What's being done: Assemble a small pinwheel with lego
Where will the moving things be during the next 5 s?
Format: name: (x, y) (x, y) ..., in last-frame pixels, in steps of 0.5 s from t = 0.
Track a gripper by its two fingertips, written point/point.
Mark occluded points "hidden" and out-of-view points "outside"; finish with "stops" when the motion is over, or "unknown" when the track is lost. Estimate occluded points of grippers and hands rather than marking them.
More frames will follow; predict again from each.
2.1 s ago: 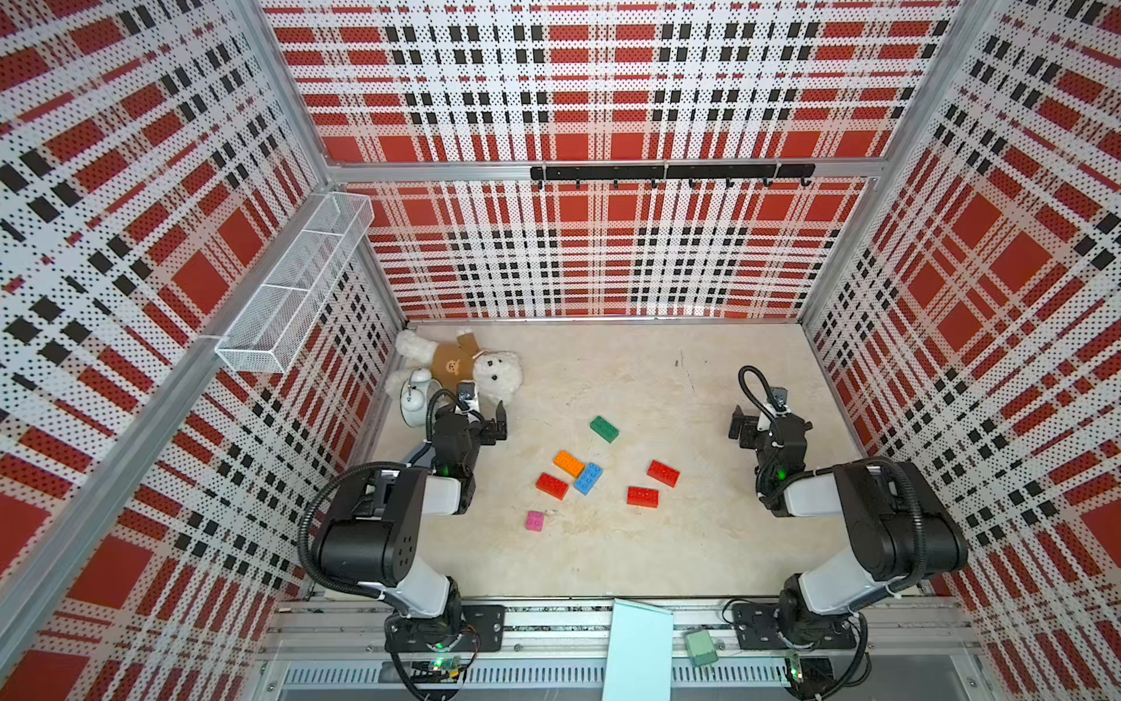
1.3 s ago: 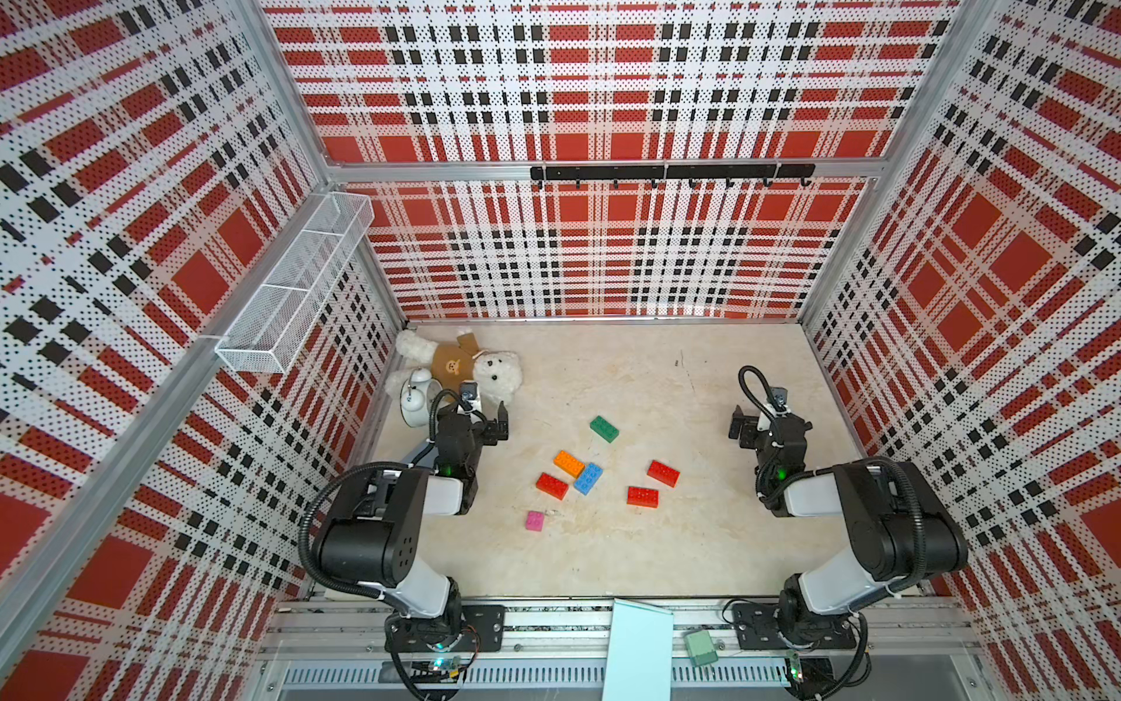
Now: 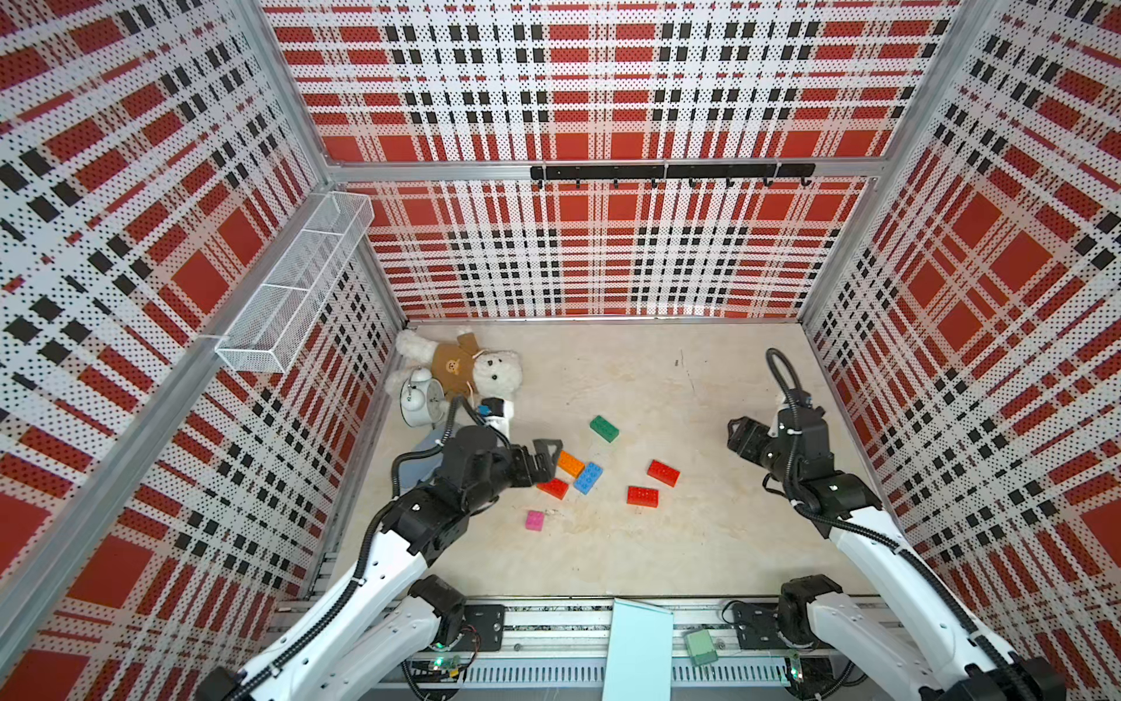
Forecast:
red lego brick: (662, 473) (662, 473) (663, 473) (667, 472) (671, 478) (675, 487) (672, 497) (670, 502) stops
robot's left gripper: (521, 448)/(561, 444) (592, 501)/(629, 510) (616, 491)/(644, 496) (620, 492)/(644, 495) (620, 489)/(643, 491) stops
robot's right gripper: (731, 422)/(761, 437) (672, 475)/(697, 484) (668, 470)/(687, 477) (670, 467)/(682, 471) (678, 474)/(689, 475) (682, 484)/(693, 484) (674, 494)/(684, 494) (675, 499)/(686, 500) (676, 504)/(687, 504) stops

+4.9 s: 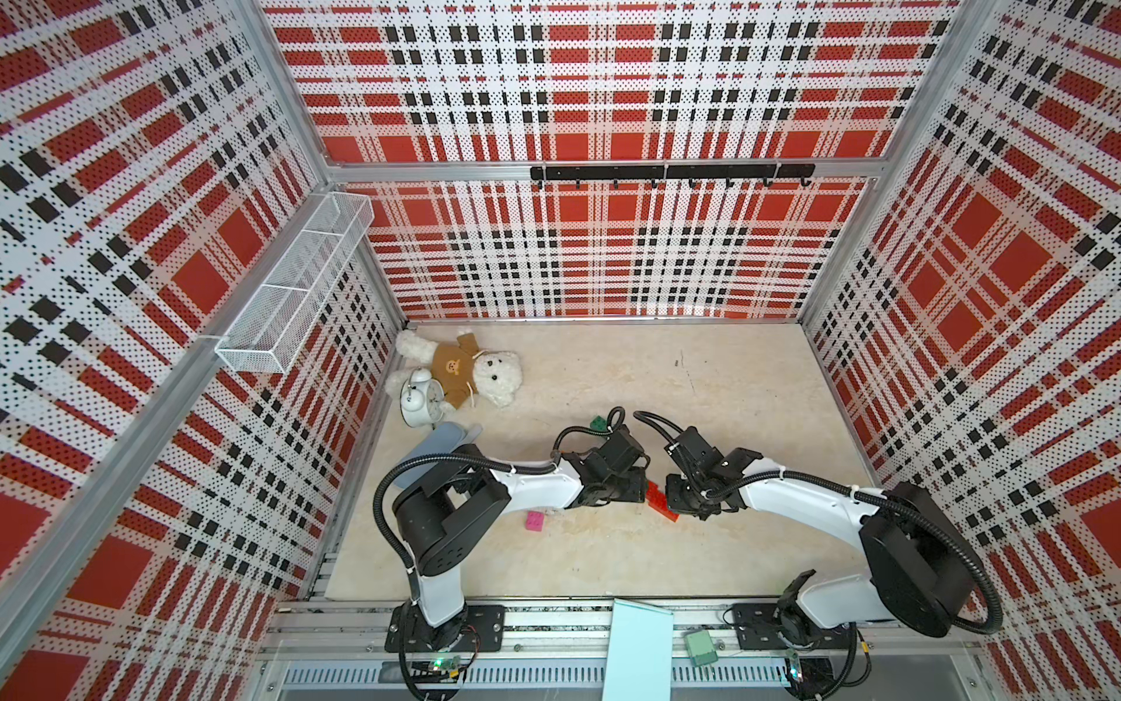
red lego brick: (666, 506) (662, 511) (662, 512) (662, 512) (662, 512) (662, 512) (662, 512) (661, 514) (651, 515) (643, 515) (642, 512)
robot's left gripper: (624, 485)/(647, 486) (623, 470)/(646, 470) (618, 503)/(625, 502) (628, 484)/(633, 483) (629, 473)/(634, 472) (624, 477)/(629, 475) (630, 528)/(638, 527) (648, 530)/(654, 528) (632, 526)/(639, 524) (626, 516)/(632, 514) (626, 510)/(632, 508)
robot's right gripper: (668, 504)/(679, 505) (664, 508)/(685, 512) (671, 485)/(673, 486) (652, 476)/(653, 476) (648, 480)/(649, 480) (652, 475)/(653, 475) (677, 502)/(678, 502) (674, 510)/(674, 510) (656, 514)/(657, 514) stops

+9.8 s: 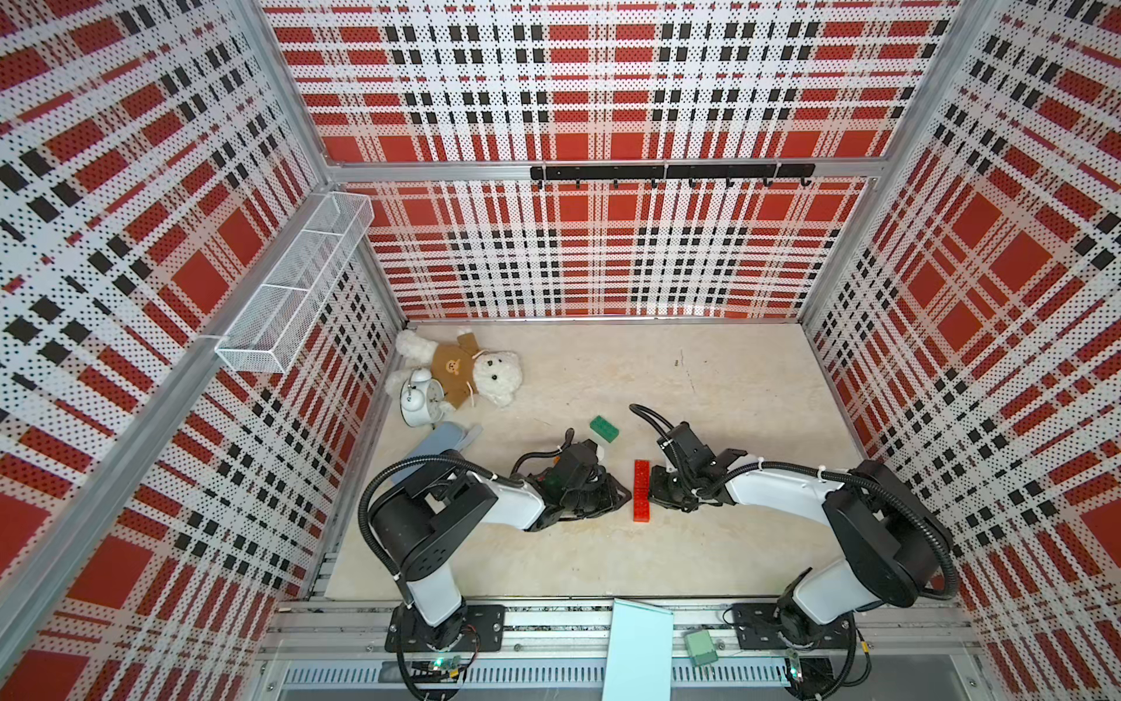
green lego brick: (604, 428) (604, 428) (604, 428) (604, 428) (604, 428) (607, 427) hidden hidden (648, 484) stops
robot's left gripper: (619, 501)/(628, 498) (618, 500)/(628, 496) (538, 462)/(573, 453) (512, 494)/(546, 478) (516, 492)/(548, 475) (515, 490)/(547, 472) (520, 485)/(551, 469) (559, 480)/(595, 487) (545, 476)/(580, 480) stops
robot's right gripper: (650, 495)/(652, 496) (658, 489)/(663, 491) (628, 448)/(647, 451) (596, 423)/(621, 416) (597, 429)/(617, 420) (603, 431)/(614, 426) (625, 422)/(636, 420) (663, 484)/(676, 487) (643, 486)/(656, 489) stops

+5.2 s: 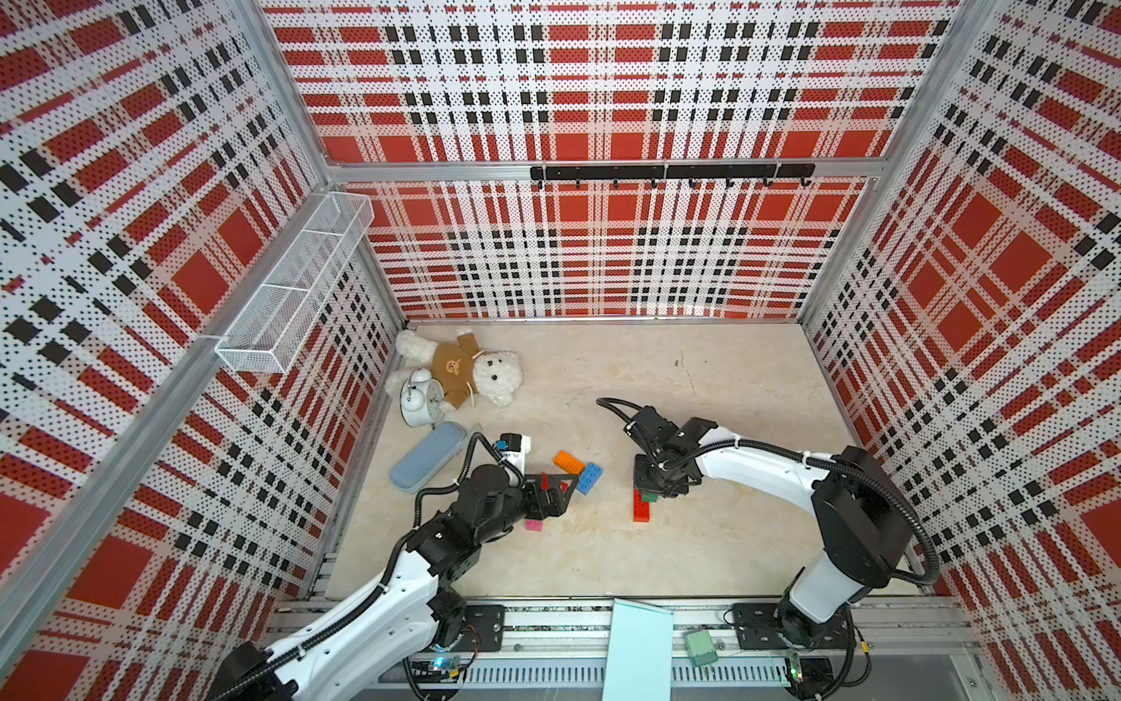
robot's right gripper: (641, 486)/(654, 488) (642, 486)/(655, 488) (644, 487)/(657, 489) (643, 488)/(656, 490) (643, 489)/(656, 490) (643, 485)/(656, 484) (634, 476)/(659, 475) (636, 462)/(672, 462) (649, 466)/(689, 463) stops

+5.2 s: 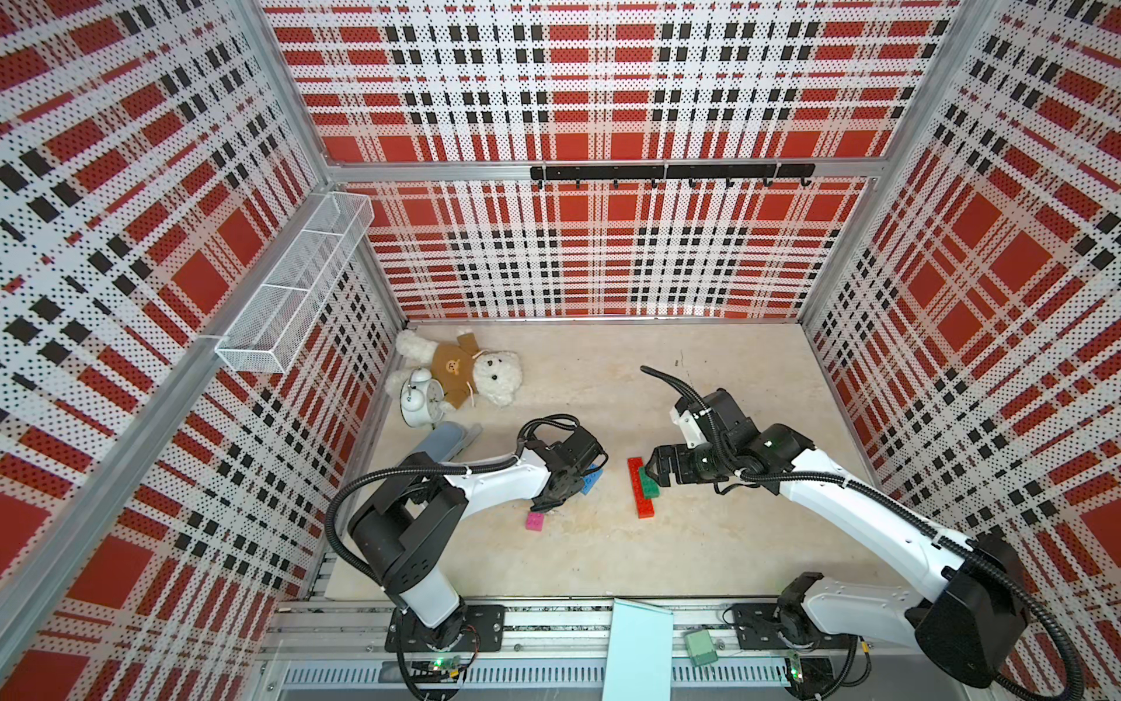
red lego brick: hidden hidden hidden (627, 471) hidden hidden (624, 463) (602, 457) (599, 464) (627, 479) (625, 470)
robot's left gripper: (548, 496)/(565, 485) (552, 489)/(566, 482) (613, 489)/(625, 499) (615, 485)/(621, 499) (618, 475)/(622, 489) (619, 478)/(622, 493) (615, 471)/(619, 485) (592, 452)/(601, 465) (581, 465)/(592, 477) (617, 484)/(623, 498) (613, 469)/(618, 482)
robot's right gripper: (646, 470)/(686, 468) (652, 461)/(690, 464) (678, 459)/(686, 463) (676, 476)/(677, 476) (676, 471)/(676, 471) (687, 468)/(688, 468) (683, 467)/(693, 476) (642, 444)/(661, 457) (626, 444)/(642, 457) (665, 433)/(681, 449) (681, 445)/(698, 461)

